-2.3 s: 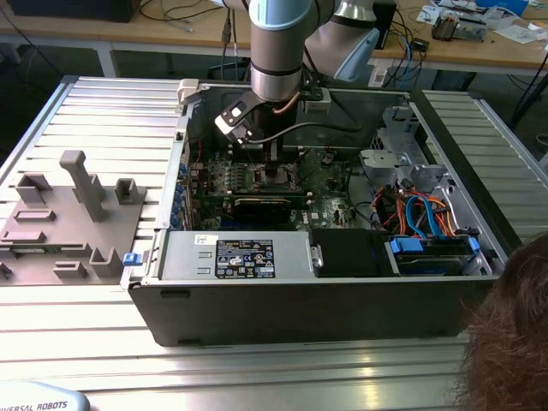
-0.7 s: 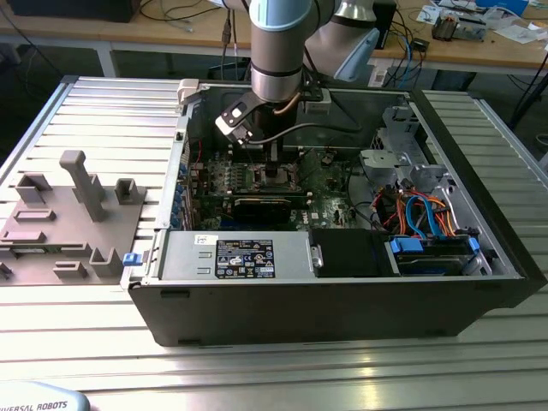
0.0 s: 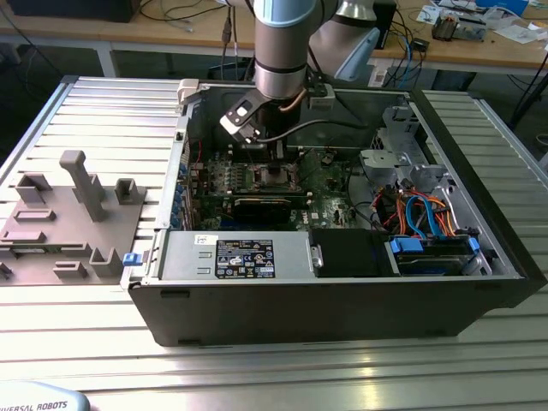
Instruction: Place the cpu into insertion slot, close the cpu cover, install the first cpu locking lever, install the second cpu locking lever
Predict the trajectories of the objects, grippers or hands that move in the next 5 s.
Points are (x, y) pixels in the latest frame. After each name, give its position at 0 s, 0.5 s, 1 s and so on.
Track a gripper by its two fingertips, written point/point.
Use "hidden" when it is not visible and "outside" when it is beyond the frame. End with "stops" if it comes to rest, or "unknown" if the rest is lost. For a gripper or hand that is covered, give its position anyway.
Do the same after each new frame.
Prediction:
gripper: (274, 173)/(274, 173) (275, 175)/(275, 174) (275, 177)/(275, 177) (275, 177)/(275, 177) (276, 172)/(276, 172) (276, 168)/(276, 168) (276, 165)/(276, 165) (277, 162)/(277, 161) (277, 159)/(277, 159) (278, 154)/(277, 154) (278, 150)/(278, 150)

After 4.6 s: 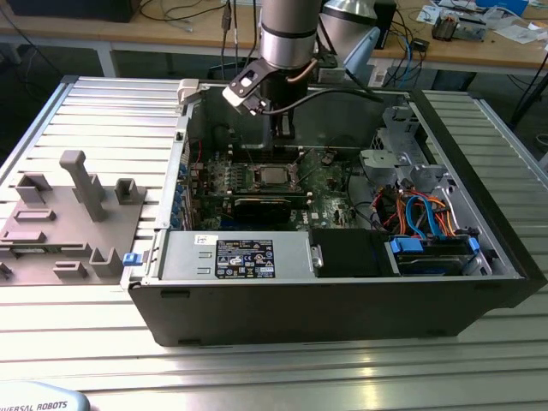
gripper: (278, 153)/(278, 153) (278, 149)/(278, 148) (278, 146)/(278, 146) (279, 145)/(278, 145) (279, 146)/(279, 145) (280, 146)/(280, 146) (282, 146)/(282, 146) (282, 146)/(282, 146) stops

